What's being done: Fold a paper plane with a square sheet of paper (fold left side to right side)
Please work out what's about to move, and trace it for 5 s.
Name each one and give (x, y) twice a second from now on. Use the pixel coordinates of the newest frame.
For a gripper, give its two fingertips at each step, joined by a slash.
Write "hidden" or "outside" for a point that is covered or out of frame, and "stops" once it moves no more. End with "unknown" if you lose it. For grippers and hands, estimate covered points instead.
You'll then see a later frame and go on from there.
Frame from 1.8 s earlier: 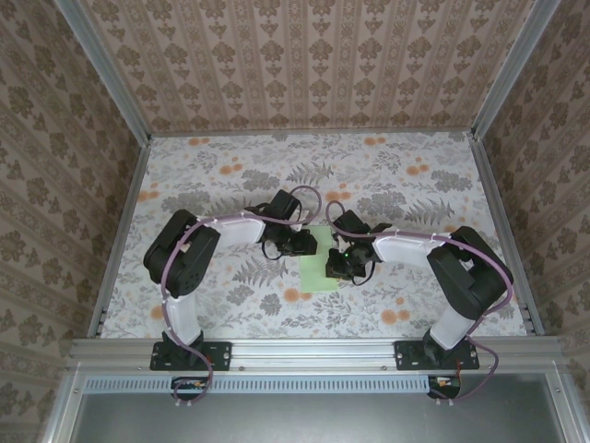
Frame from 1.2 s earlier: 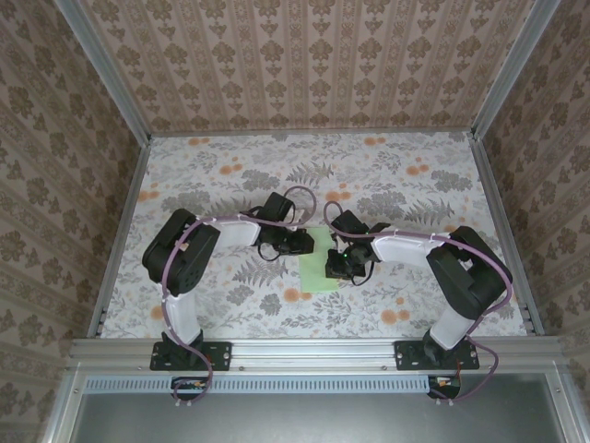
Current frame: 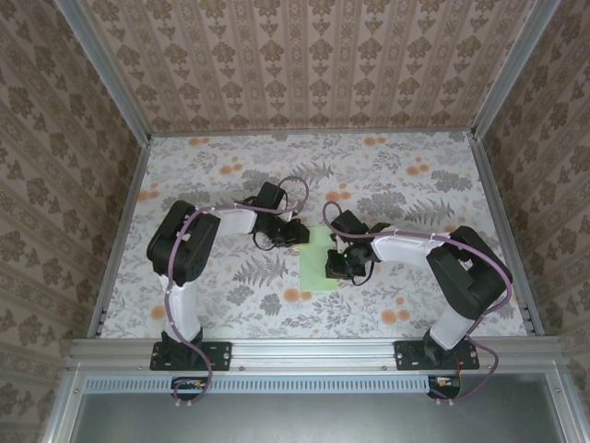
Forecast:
robot's left gripper: (305, 243)/(308, 242) (305, 236)/(308, 235) (301, 225)/(305, 224) (284, 206)/(290, 205) (304, 238)/(310, 237) (303, 241)/(309, 241) (303, 241)/(309, 241) (303, 241)/(309, 241) (303, 241)/(309, 241) (302, 241)/(309, 241) (296, 217)/(308, 216)
robot's right gripper: (331, 277)/(333, 277) (331, 277)/(333, 277) (331, 277)/(333, 277) (329, 266)/(340, 268) (332, 245)/(353, 249) (334, 266)/(350, 269) (328, 268)/(341, 272) (327, 266)/(339, 270) (330, 267)/(341, 271) (326, 265)/(338, 268) (321, 257)/(335, 262)

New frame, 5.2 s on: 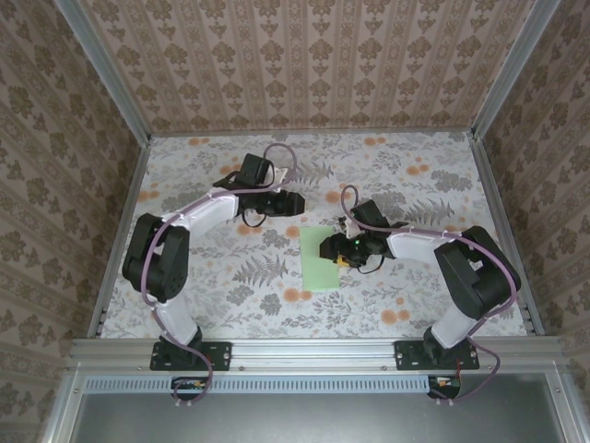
robot's left gripper: (293, 210)/(304, 210) (306, 238)/(315, 237) (304, 241)/(312, 240) (304, 240)/(312, 240) (304, 240)/(312, 240) (304, 240)/(313, 240) (302, 229)/(313, 229) (283, 226)/(297, 230) (296, 249)/(313, 263) (324, 260)/(343, 282) (320, 257)/(339, 279)
robot's right gripper: (320, 256)/(334, 261) (324, 258)/(339, 263) (327, 263)/(341, 268) (325, 264)/(338, 270) (322, 261)/(334, 267) (318, 254)/(331, 259) (322, 256)/(330, 260) (324, 247)/(328, 250) (324, 233)/(325, 234) stops

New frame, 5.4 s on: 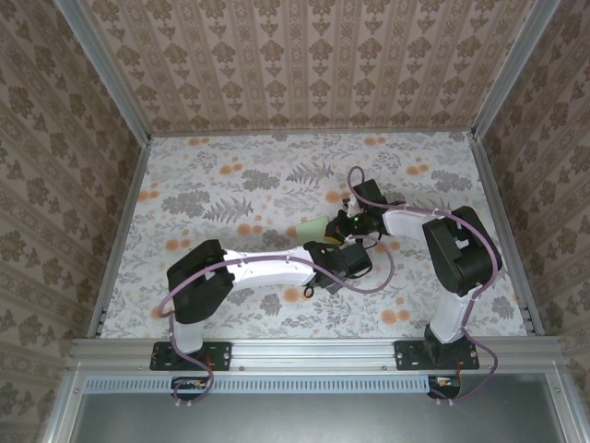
robot's left gripper: (325, 264)/(332, 272) (330, 271)/(331, 271) (325, 268)/(325, 268) (323, 267)/(323, 267) (318, 266)/(319, 266) (312, 264)/(313, 265) stops
robot's right gripper: (324, 237)/(326, 238) (324, 237)/(329, 240) (339, 220)/(350, 227) (340, 265)/(340, 265) (334, 277)/(334, 277) stops

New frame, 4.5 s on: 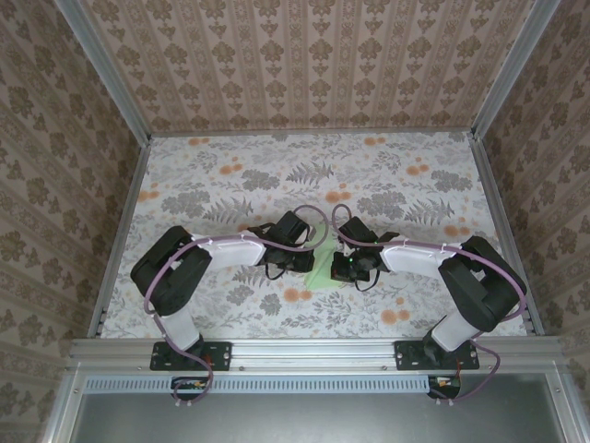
robot's right gripper: (334, 277)/(334, 277) (334, 277)/(334, 277) (334, 277)/(334, 277) (334, 277)/(334, 277) (334, 277)/(334, 277) (334, 277)/(334, 277) (334, 277)/(334, 277) (334, 277)/(334, 277) (334, 277)/(334, 277) (331, 267)/(332, 267) (321, 257)/(321, 257)

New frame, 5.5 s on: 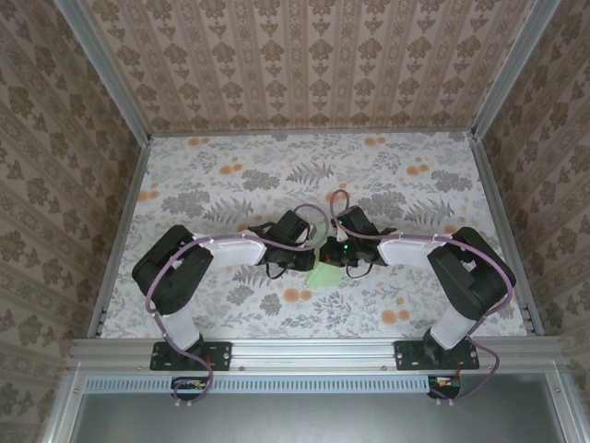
robot's left gripper: (309, 263)/(310, 264) (309, 263)/(310, 264) (305, 256)/(312, 257) (315, 265)/(320, 265) (316, 278)/(322, 278) (311, 280)/(316, 281) stops

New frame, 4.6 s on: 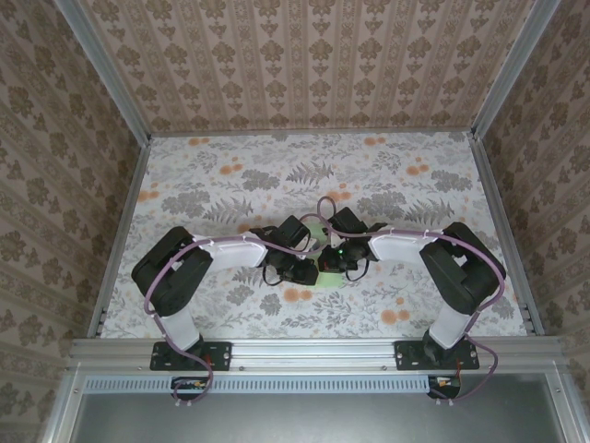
robot's left gripper: (309, 281)/(313, 282) (310, 281)/(314, 282) (310, 281)/(314, 281) (310, 280)/(314, 281) (310, 280)/(314, 281) (311, 280)/(315, 281) (321, 271)/(325, 271) (320, 273)/(323, 273) (316, 276)/(318, 277) (310, 284)/(312, 284) (302, 287)/(305, 287)
robot's right gripper: (321, 268)/(322, 268) (329, 263)/(330, 263) (337, 256)/(337, 256) (343, 250)/(343, 250) (346, 242)/(346, 242) (331, 259)/(331, 259) stops

